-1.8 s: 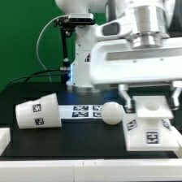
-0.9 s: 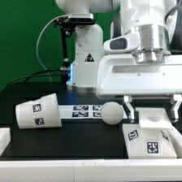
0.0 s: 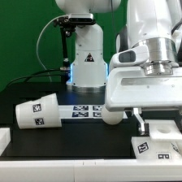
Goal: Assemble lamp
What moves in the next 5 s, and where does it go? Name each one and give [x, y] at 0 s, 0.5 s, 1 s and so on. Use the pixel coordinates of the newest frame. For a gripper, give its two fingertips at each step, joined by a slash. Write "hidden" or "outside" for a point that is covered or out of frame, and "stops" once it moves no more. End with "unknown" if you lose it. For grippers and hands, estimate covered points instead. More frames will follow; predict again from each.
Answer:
gripper: [150, 133]/[180, 132] [146, 134]/outside [144, 124]/outside [148, 105]/outside [131, 104]/[167, 101] [116, 103]/[150, 101] [107, 105]/[139, 104] [104, 103]/[133, 103] [101, 106]/[130, 107] [101, 108]/[129, 109] [99, 110]/[126, 111]

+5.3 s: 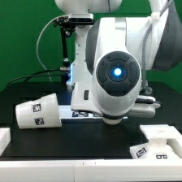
white light bulb: [112, 113] [113, 112] [118, 105] [132, 88] [141, 74] [145, 76] [162, 74] [163, 78] [157, 90] [161, 97] [160, 102]
gripper: [99, 112]/[125, 114] [100, 113]/[124, 114] [106, 104]/[129, 104] [118, 93]/[143, 92] [126, 77]/[154, 75] [128, 73]/[157, 71] [149, 69]/outside [144, 73]/[177, 70] [144, 85]/[176, 83] [147, 91]/[179, 89] [146, 102]/[177, 99]

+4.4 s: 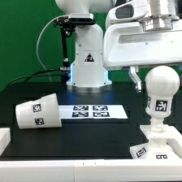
white light bulb: [161, 96] [160, 101] [160, 107] [160, 107] [160, 107] [161, 107] [162, 108] [162, 109] [162, 109] [161, 109] [160, 109]
gripper: [146, 90]/[178, 88] [146, 101]/[177, 98] [143, 102]/[180, 99] [140, 97]/[178, 94] [144, 100]/outside [147, 99]/[180, 97] [146, 98]/[179, 100] [150, 98]/[174, 102] [141, 101]/[180, 102] [141, 103]/[180, 100] [146, 103]/[177, 100]

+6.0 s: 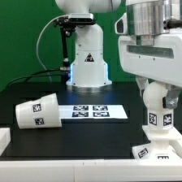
white light bulb: [160, 110] [161, 111] [161, 110] [162, 110] [161, 111] [162, 111] stops
gripper: [149, 98]/[168, 106] [143, 101]/[180, 106] [143, 103]/outside [147, 102]/[180, 103] [146, 101]/[178, 106] [157, 102]/[172, 107] [152, 102]/[177, 108] [145, 105]/outside [149, 104]/outside [150, 103]/[180, 105] [156, 102]/[171, 107]

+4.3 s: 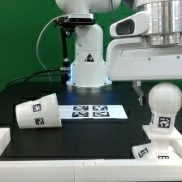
white lamp base: [160, 149] [160, 149] [160, 149] [160, 149] [160, 149] [160, 149] [160, 149] [160, 149] [160, 149] [159, 148] [157, 148]
white light bulb: [164, 111] [163, 111] [162, 112] [162, 112] [162, 112] [162, 112] [162, 112] [162, 112] [162, 112] [162, 112] [159, 112]
gripper: [150, 104]/outside [152, 103]/[175, 106] [153, 102]/[174, 107] [146, 104]/outside [147, 106]/outside [150, 107]/[179, 104] [148, 106]/[180, 105] [146, 104]/[175, 107] [152, 103]/[171, 109] [158, 102]/[159, 110] [167, 100]/[159, 109]

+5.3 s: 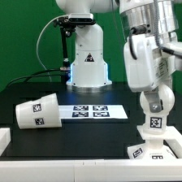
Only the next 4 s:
gripper: [168, 100]/[159, 110] [171, 67]/[166, 73] [169, 71]/[166, 78] [123, 69]/[124, 71] [122, 71]/[125, 72] [66, 77]/[67, 77] [63, 81]/[65, 82] [34, 83]/[32, 84] [34, 84]/[31, 86]

